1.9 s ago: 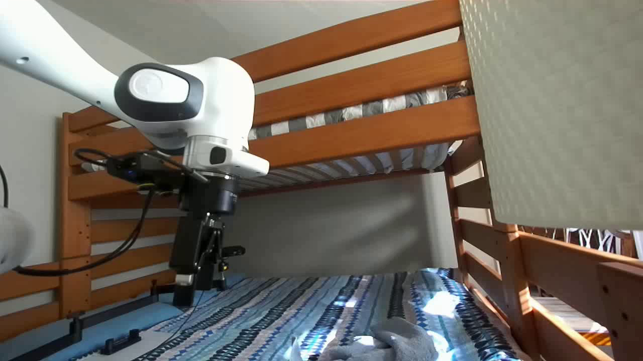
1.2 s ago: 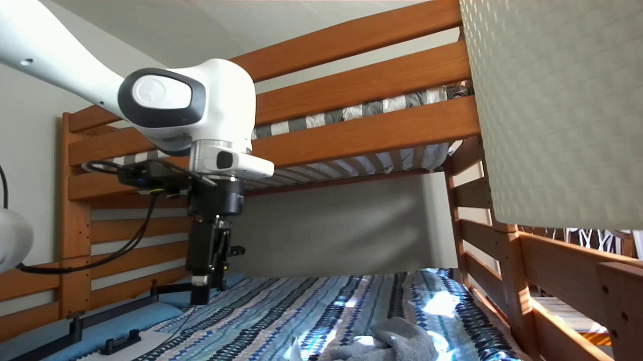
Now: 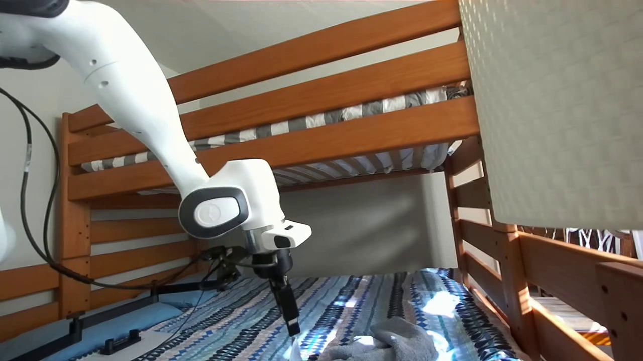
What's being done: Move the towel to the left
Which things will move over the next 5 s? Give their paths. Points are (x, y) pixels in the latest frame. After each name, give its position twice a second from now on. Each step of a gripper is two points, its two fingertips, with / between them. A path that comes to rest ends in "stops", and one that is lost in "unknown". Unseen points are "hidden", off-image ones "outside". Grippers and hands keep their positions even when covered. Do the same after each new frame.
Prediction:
gray towel: (387, 347) (387, 347) (387, 347) (387, 347) (387, 347) (387, 347) (387, 347) (387, 347) (385, 346) (375, 339) (371, 319)
gripper: (296, 332)/(286, 311) (296, 330)/(287, 310) (294, 338)/(280, 319) (310, 356)/(296, 334) outside/(319, 342) outside/(333, 343) outside/(349, 348) outside/(350, 359) (350, 360)/(349, 358) (354, 308)/(353, 306) (348, 253)/(346, 251)

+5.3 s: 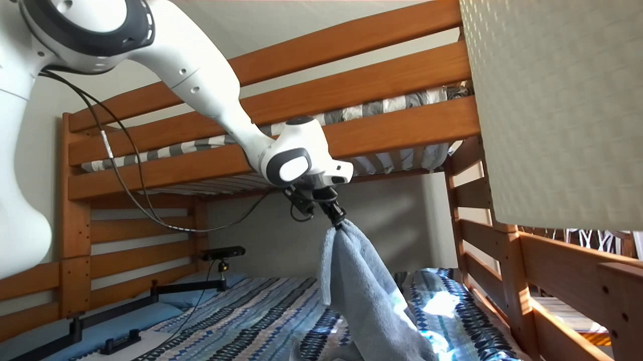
gray towel: (370, 308) (360, 297) (348, 294) (336, 291) (323, 289) (323, 305) (319, 314) (316, 320) (313, 325) (300, 343) (311, 348)
gripper: (340, 228)/(338, 227) (326, 190)/(324, 189) (315, 168)/(313, 167) (298, 149)/(296, 148) (294, 159)/(292, 158) (294, 195)/(292, 194) (290, 226)/(288, 225) (284, 242)/(282, 240) (282, 245)/(279, 242) (290, 241)/(277, 229) (337, 224)/(315, 212)

